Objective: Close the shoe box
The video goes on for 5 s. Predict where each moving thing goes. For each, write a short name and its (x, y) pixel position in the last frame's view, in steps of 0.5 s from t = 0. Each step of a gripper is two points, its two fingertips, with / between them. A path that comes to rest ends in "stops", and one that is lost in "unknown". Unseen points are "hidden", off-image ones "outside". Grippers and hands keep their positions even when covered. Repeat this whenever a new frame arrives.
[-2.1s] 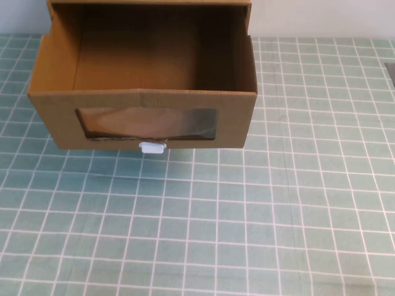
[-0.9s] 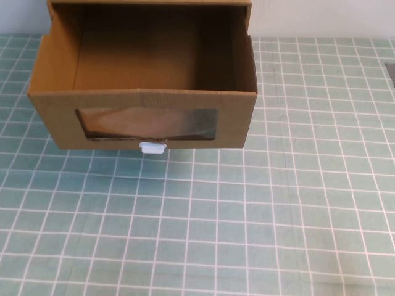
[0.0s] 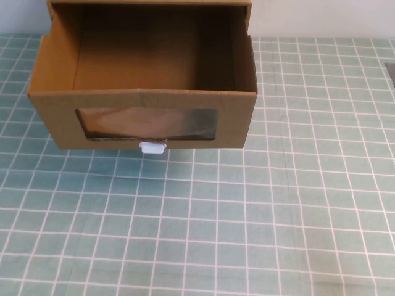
brown cardboard shoe box drawer: (144, 76) (144, 76) (144, 76) (144, 76) (144, 76) (144, 76) (144, 76) (139, 71) (136, 66) (138, 66) (142, 64)
right gripper: outside outside outside outside outside (315, 74)/(327, 82) (188, 121)/(201, 126) (170, 94)/(182, 98) (155, 72)/(166, 76) (157, 81)/(168, 85) (178, 111)/(186, 116)

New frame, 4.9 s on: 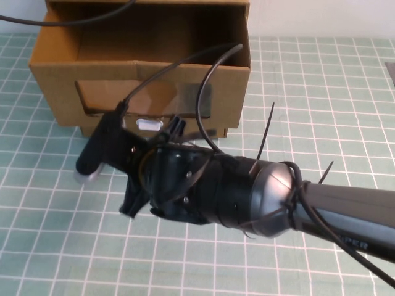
brown cardboard shoe box drawer: (141, 66) (145, 54) (149, 42) (144, 42) (138, 42) stops
right gripper: (175, 117)/(184, 121) (188, 88)/(197, 93) (201, 60)/(209, 65) (214, 50)/(223, 54) (227, 40)/(238, 42) outside outside outside outside outside outside

